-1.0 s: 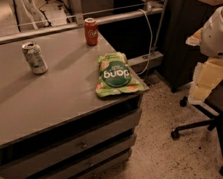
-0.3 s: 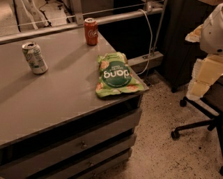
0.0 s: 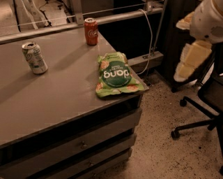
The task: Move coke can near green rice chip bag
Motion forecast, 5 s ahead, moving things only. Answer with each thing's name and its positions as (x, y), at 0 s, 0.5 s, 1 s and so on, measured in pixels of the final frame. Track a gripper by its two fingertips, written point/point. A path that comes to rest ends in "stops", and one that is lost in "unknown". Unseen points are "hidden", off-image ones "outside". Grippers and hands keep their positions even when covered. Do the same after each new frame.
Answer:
robot gripper: (178, 79)/(178, 25) (148, 53)/(156, 9) (130, 37)/(143, 1) (117, 31)/(135, 2) (94, 24)/(117, 7) (80, 25)/(105, 11) (73, 29)/(96, 18) (78, 28)/(100, 20) (79, 28)/(100, 20) (77, 31)/(97, 22) (79, 31)/(96, 23)

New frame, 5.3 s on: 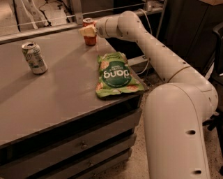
red coke can: (90, 32) (88, 30) (89, 26) (92, 31) (96, 37) (92, 43) (87, 50) (83, 54) (82, 55) (83, 56) (83, 57)
robot gripper: (80, 31)/(95, 24) (81, 28)/(93, 23) (83, 24)/(94, 20) (86, 29)/(98, 22) (90, 35)/(102, 28) (86, 41)/(97, 33) (82, 48)/(91, 39) (79, 53)/(87, 43) (78, 54)/(86, 44) (79, 56)/(86, 42) (81, 57)/(86, 41)

